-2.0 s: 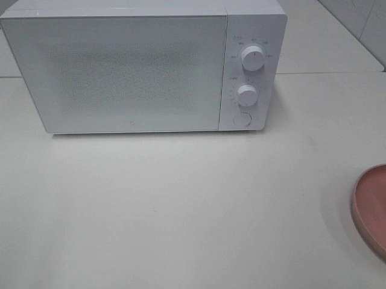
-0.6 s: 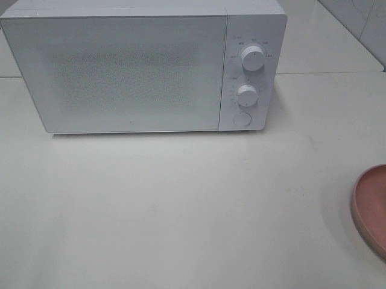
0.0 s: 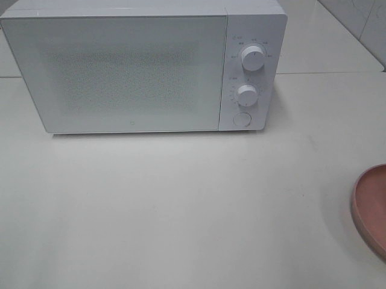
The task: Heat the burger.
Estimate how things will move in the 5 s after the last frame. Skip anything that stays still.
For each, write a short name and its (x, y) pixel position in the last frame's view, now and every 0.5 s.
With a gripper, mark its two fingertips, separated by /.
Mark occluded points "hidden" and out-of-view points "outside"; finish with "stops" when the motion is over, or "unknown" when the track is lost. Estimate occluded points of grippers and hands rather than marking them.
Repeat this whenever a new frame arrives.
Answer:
black gripper: outside outside outside (382, 37)/(385, 37) (331, 70)/(336, 70) (290, 101)/(296, 101) (271, 123)/(277, 123) (279, 121)/(284, 123) (287, 120)/(290, 124) (289, 128)/(290, 132) (277, 137)/(279, 142)

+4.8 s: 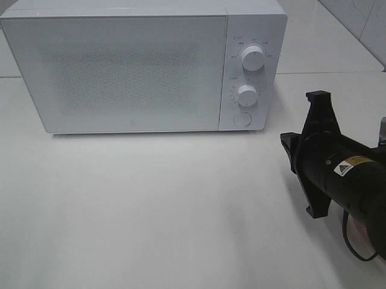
white microwave door: (122, 75) (122, 75) (122, 75) (122, 75) (122, 75) (122, 75) (122, 75) (122, 75) (122, 75) (122, 75) (108, 99)
black gripper: (283, 135)/(284, 140) (269, 140)/(270, 144) (258, 133)/(259, 137) (250, 126)/(251, 131) (244, 121)/(245, 125) (240, 119)/(241, 124) (238, 117)/(239, 121) stops

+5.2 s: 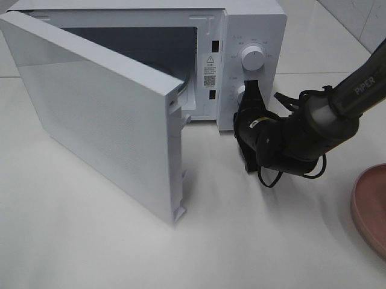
white microwave door: (100, 113) (70, 132) (58, 138) (45, 144) (41, 146) stops
black gripper: (237, 115)/(238, 119) (238, 115)/(239, 119) (243, 115)/(244, 120) (248, 116)/(249, 120) (251, 138)/(254, 141) (253, 172)/(258, 174) (273, 191)/(283, 190) (304, 193)/(324, 189) (328, 196)/(357, 189) (352, 212)/(380, 204) (348, 224)/(374, 217)

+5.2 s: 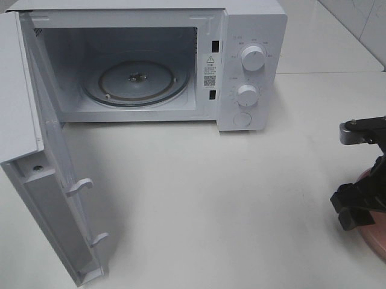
pink plate: (385, 216) (385, 216) (385, 215) (385, 214) (385, 214) (385, 214) hidden hidden hidden hidden (385, 184)
black gripper: (346, 228)/(372, 221) (342, 236)/(370, 227) (347, 237)/(370, 228) (358, 233)/(370, 226) (365, 236)/(373, 230) (373, 243)/(379, 237) (380, 238)/(383, 232) (385, 230)/(385, 223) (385, 222)/(385, 215) (385, 224)/(385, 217) (382, 225)/(385, 217)

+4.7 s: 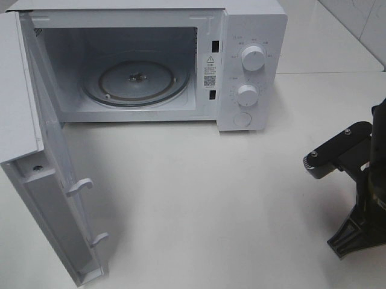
pink plate: hidden (385, 184) (385, 182) (367, 180) (343, 177) (313, 175) (281, 175) (246, 175) (235, 167) (230, 158) (230, 151)
burger: hidden hidden (385, 154) (367, 152) (339, 148) (302, 143) (264, 141) (225, 143) (212, 138) (206, 131) (205, 125)
black gripper: (384, 225)/(385, 217) (380, 225)/(384, 217) (370, 227)/(372, 218) (360, 226)/(361, 217) (346, 224)/(347, 214) (328, 219)/(329, 210) (304, 215)/(305, 205) (278, 211)/(279, 201) (273, 199)/(274, 189) (274, 184)/(274, 175) (278, 172)/(279, 163)

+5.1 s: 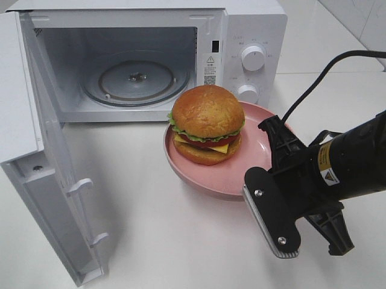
pink plate: (231, 151) (231, 143) (227, 146) (206, 136) (186, 132) (170, 130) (156, 117) (144, 105) (137, 99) (132, 90) (128, 79)
burger: (207, 125) (208, 118) (202, 122) (182, 112) (163, 109) (148, 108) (137, 96) (128, 84) (123, 78) (121, 67) (119, 55)
black gripper: (280, 170)/(280, 161) (283, 161)/(283, 152) (280, 163)/(281, 154) (258, 152)/(259, 143) (234, 147)/(234, 138) (213, 142)/(213, 133) (194, 127)/(194, 119) (176, 113)/(176, 105) (167, 105)/(168, 98) (159, 95)/(159, 88) (151, 85)/(151, 78)

